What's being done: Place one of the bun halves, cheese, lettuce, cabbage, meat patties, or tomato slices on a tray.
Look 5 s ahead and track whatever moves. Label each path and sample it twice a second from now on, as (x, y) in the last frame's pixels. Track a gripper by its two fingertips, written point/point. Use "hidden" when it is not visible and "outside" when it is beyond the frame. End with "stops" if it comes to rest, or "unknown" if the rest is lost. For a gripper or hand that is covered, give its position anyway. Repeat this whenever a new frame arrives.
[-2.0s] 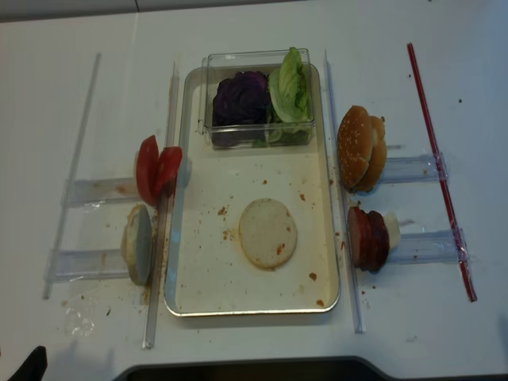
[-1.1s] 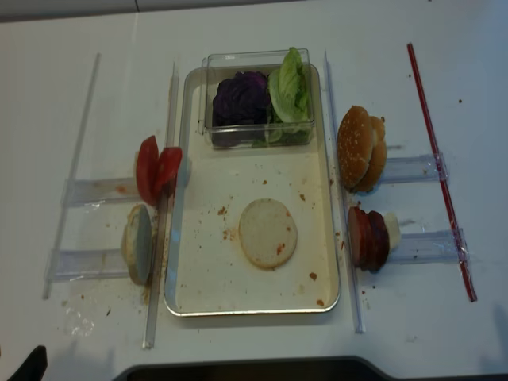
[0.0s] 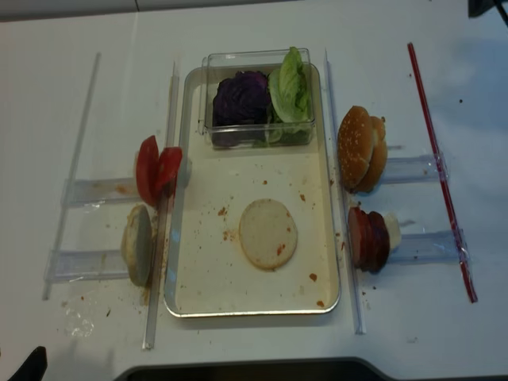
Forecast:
green lettuce leaf: (290, 87) (290, 87) (290, 87) (290, 87) (290, 88) (289, 90) (289, 92) (286, 72) (287, 57) (313, 96) (306, 151)
right gripper: outside (429, 2)/(467, 4) (301, 36)/(334, 32) (282, 85)/(313, 80) (275, 103)/(305, 98) (274, 105)/(299, 102) (283, 107)/(293, 106) (280, 80)/(286, 79) (280, 65)/(287, 64) (302, 103)/(309, 102) (298, 160)/(305, 158)

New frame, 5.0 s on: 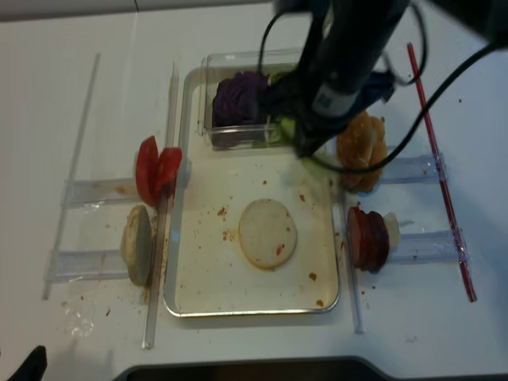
green lettuce leaf: (308, 148) (281, 193) (267, 221) (269, 222) (268, 218) stops
right gripper: (300, 156)/(307, 155) (273, 203)/(279, 200) (258, 233)/(267, 229) (250, 243)/(288, 228) (242, 215)/(288, 198) (236, 190)/(283, 173) (240, 163)/(287, 148) (273, 115)/(318, 107) (336, 60)/(382, 58) (389, 47)/(436, 47) (428, 60)/(473, 60)

